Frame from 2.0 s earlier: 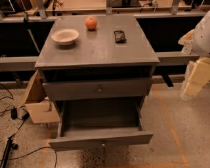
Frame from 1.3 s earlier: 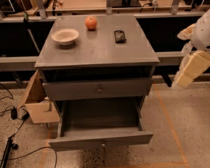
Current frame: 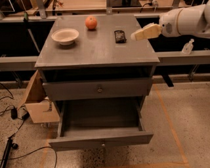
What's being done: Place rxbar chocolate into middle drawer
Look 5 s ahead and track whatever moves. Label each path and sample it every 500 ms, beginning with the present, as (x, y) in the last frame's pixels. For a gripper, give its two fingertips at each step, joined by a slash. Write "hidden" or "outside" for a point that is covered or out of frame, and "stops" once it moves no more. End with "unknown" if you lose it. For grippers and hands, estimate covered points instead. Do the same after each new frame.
robot gripper with yellow fingers: (133, 38)/(134, 34) (126, 39)/(128, 35) (120, 40)/(122, 37) (114, 42)/(116, 39) (108, 45)/(110, 42) (110, 43)/(112, 41) (116, 41)/(118, 38) (120, 40)/(121, 38) (122, 40)/(122, 37) (122, 40)/(122, 37) (124, 42)/(125, 39)

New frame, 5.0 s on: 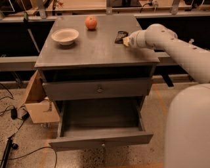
black chocolate rxbar: (121, 37) (127, 45) (127, 47) (127, 54) (128, 62) (124, 89) (117, 102) (112, 110) (105, 118) (99, 121) (93, 124)
robot gripper with yellow fingers: (124, 42)/(125, 39) (130, 46)/(130, 44) (130, 47)/(130, 44) (131, 54)/(131, 52) (133, 63)/(132, 60) (127, 78)/(126, 75) (119, 92)/(118, 89) (112, 105)/(112, 102) (106, 113)/(106, 111) (98, 117)/(98, 114) (93, 121)/(93, 118)

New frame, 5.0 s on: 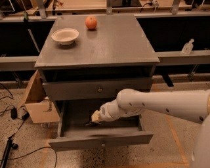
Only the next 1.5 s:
robot gripper with yellow fingers: (93, 121)/(93, 118) (96, 118)/(96, 115) (99, 116)/(100, 113) (101, 114)/(102, 111)

